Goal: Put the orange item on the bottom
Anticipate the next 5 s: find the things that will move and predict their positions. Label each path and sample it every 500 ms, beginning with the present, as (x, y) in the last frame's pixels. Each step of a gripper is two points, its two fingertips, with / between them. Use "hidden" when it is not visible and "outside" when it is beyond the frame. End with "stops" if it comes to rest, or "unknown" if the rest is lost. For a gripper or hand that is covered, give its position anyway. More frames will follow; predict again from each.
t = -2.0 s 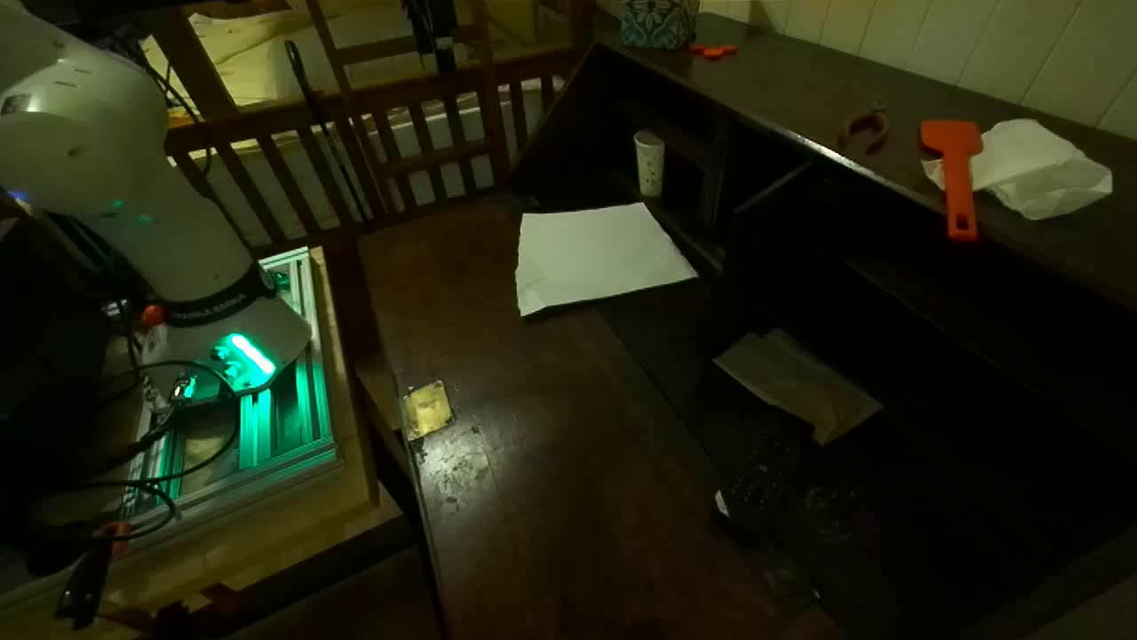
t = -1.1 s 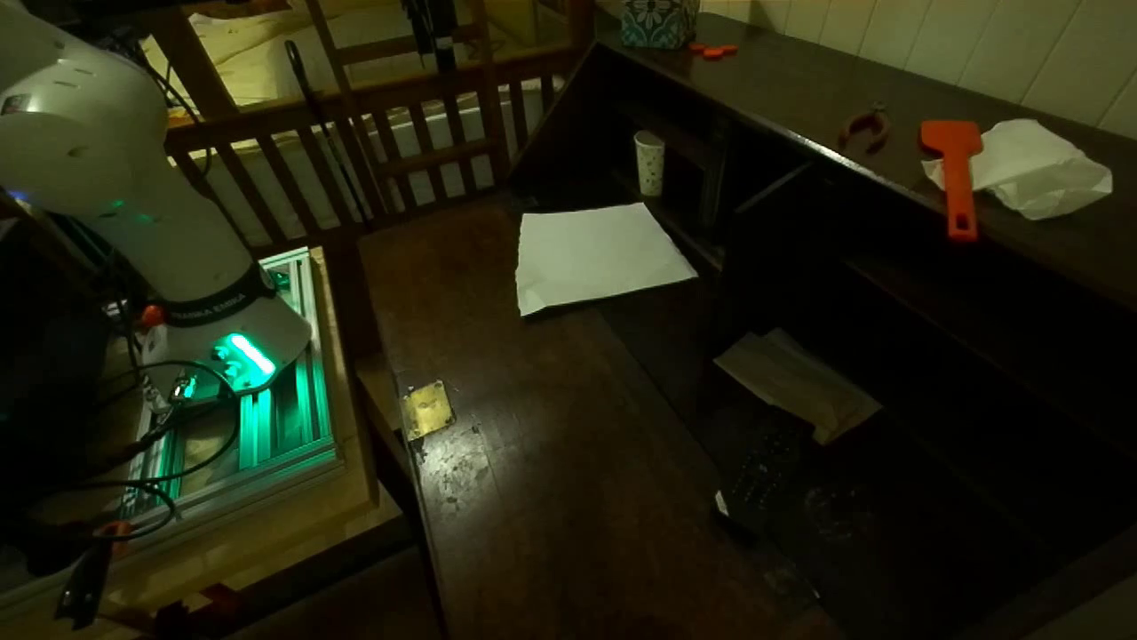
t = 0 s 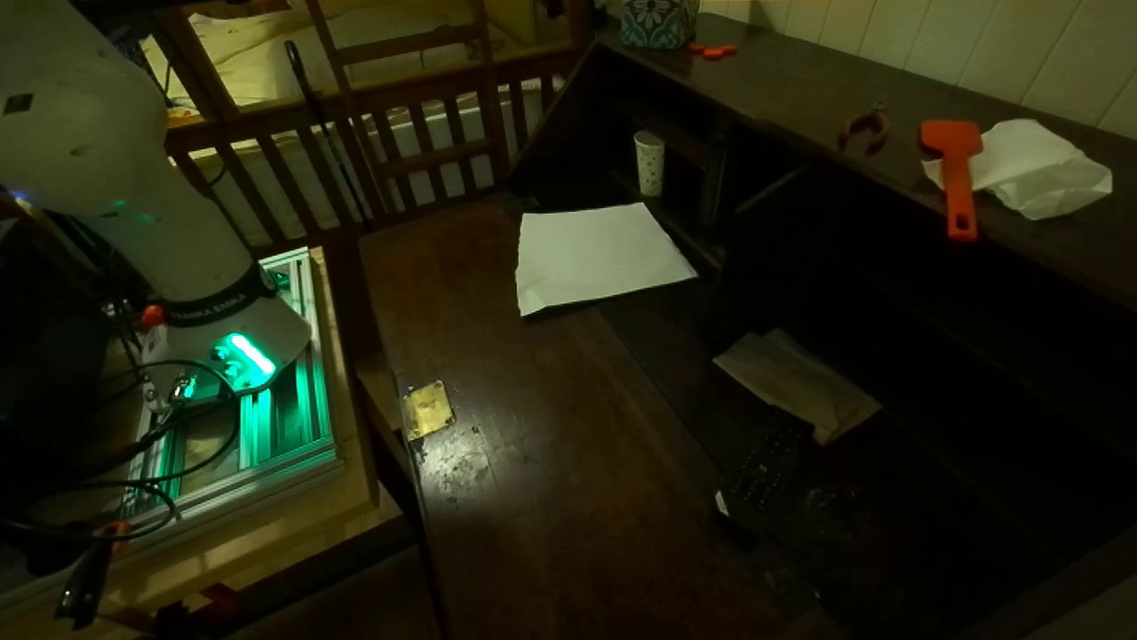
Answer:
gripper: (602, 27)/(562, 16) (686, 11)/(636, 4) (713, 19)/(663, 11) (717, 19)/(667, 14) (734, 35)/(684, 37) (743, 41)/(695, 43) (738, 50)/(706, 50) (734, 49)/(702, 48) (727, 50)/(710, 49) (719, 49)/(703, 48) (712, 1)/(695, 0)

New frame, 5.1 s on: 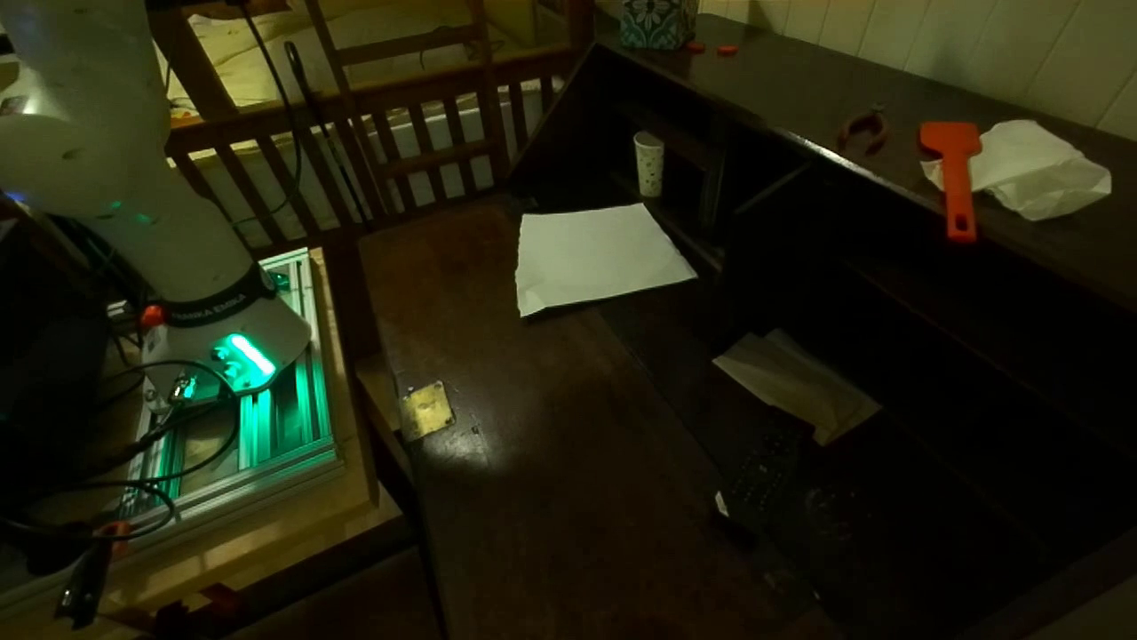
small orange cap: hidden hidden (675, 125) (631, 204) (633, 214) (651, 244) (680, 287) (689, 302) stops
gripper: outside outside (700, 122)/(698, 110) (638, 216)/(641, 203) (641, 212)/(645, 199) (663, 242)/(665, 228) (689, 293)/(690, 278) (700, 308)/(700, 294) (688, 302)/(688, 273) (626, 253)/(620, 226) (571, 189)/(557, 174)

